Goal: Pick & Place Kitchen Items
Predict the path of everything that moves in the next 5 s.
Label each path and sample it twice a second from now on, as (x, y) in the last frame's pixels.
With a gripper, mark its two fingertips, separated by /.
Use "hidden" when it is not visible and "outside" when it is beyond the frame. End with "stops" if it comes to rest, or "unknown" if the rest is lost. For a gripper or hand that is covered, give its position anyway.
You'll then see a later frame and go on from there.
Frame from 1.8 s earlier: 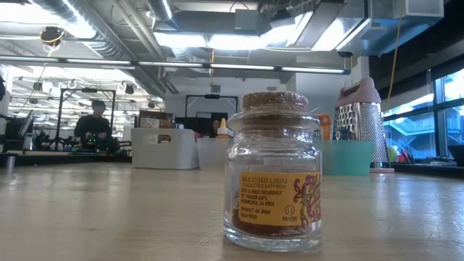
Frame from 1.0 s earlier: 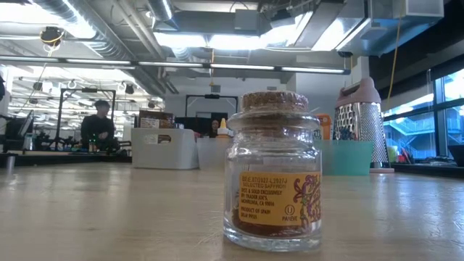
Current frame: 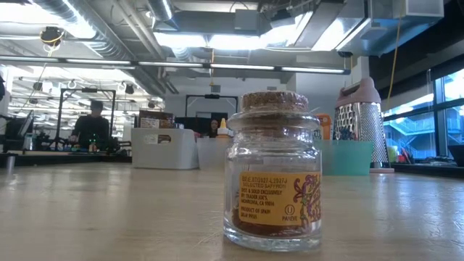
yellow Pops cereal box: hidden hidden hidden hidden hidden hidden (363, 75) (356, 89) (342, 103) (329, 103) (326, 104)
orange Mini-Wheats cereal box: (312, 141) (312, 141) (312, 141) (312, 141) (312, 141) (312, 141) (312, 141) (312, 141) (307, 141) (301, 141) (299, 141)
robot's right gripper: outside outside outside outside outside outside (351, 43)/(356, 45) (341, 72)/(346, 72) (328, 91)/(333, 91) (316, 88)/(321, 88) (313, 90)/(318, 91)

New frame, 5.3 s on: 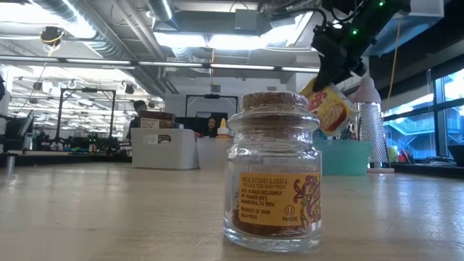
yellow Pops cereal box: (328, 106) (326, 116) (323, 127) (352, 108) (380, 90) (398, 76) (372, 83) (347, 91) (325, 99) (318, 110) (314, 119)
teal plastic bin: (323, 157) (313, 157) (304, 157) stops
orange Mini-Wheats cereal box: (299, 141) (289, 141) (280, 141) stops
robot's right gripper: (313, 91)/(317, 92) (310, 91)/(313, 93) (307, 109)/(310, 109) (305, 95)/(308, 97) (323, 73)/(325, 75) (397, 54)/(398, 58) (357, 42)/(357, 50) (340, 76)/(343, 81) (322, 81)/(324, 86) (313, 92)/(315, 96) (308, 106)/(311, 110)

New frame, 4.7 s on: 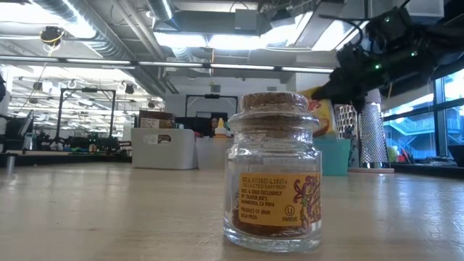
yellow Pops cereal box: (315, 115) (314, 122) (313, 127) (312, 130) (312, 132) (313, 139) stops
robot's left gripper: outside outside outside outside outside outside outside outside (193, 1)/outside (187, 5)/outside (177, 13)/outside
robot's right gripper: (311, 98)/(313, 101) (307, 105)/(311, 110) (308, 106)/(313, 111) (308, 106)/(313, 110) (308, 107)/(313, 111) (309, 111)/(315, 114) (303, 94)/(309, 98) (314, 71)/(319, 77) (335, 16)/(330, 33) outside outside

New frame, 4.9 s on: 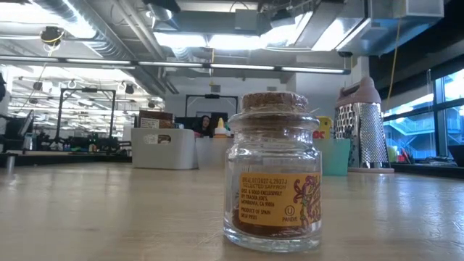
robot's left gripper: (179, 11)/outside (179, 7)/outside outside outside outside (274, 34)/outside (291, 86)/(268, 38) (281, 132)/(258, 115) (281, 164)/(252, 164) (296, 184)/(274, 196) (292, 207)/(276, 219)

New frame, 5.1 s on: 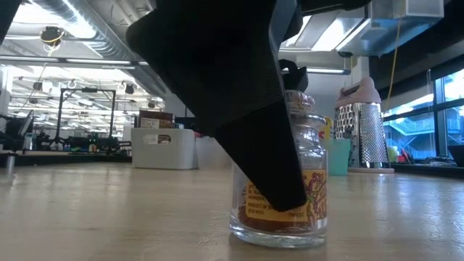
glass saffron jar with cork: (280, 170) (258, 121) (235, 73) (214, 31) (196, 20) (178, 9) (162, 12) (156, 68) (157, 103) (162, 123) (160, 138)
robot's left gripper: (292, 207)/(278, 218) (251, 186)/(235, 188) (226, 95)/(215, 81) (224, 51)/(219, 41) (223, 51)/(222, 47) (205, 30)/(206, 25) (164, 35)/(167, 32) (158, 77)/(162, 72) (161, 111)/(165, 108) (163, 125)/(169, 123) (165, 140)/(171, 139)

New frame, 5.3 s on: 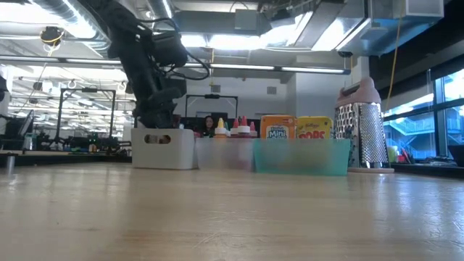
robot's left gripper: (166, 142)/(172, 142) (163, 143)/(172, 142) (182, 110)/(189, 106) (188, 87)/(195, 76) (183, 72)/(189, 56) (183, 58)/(183, 38) (179, 56)/(177, 31) (181, 57)/(180, 34) (180, 57)/(179, 33) (180, 57)/(179, 33) (182, 58)/(182, 37)

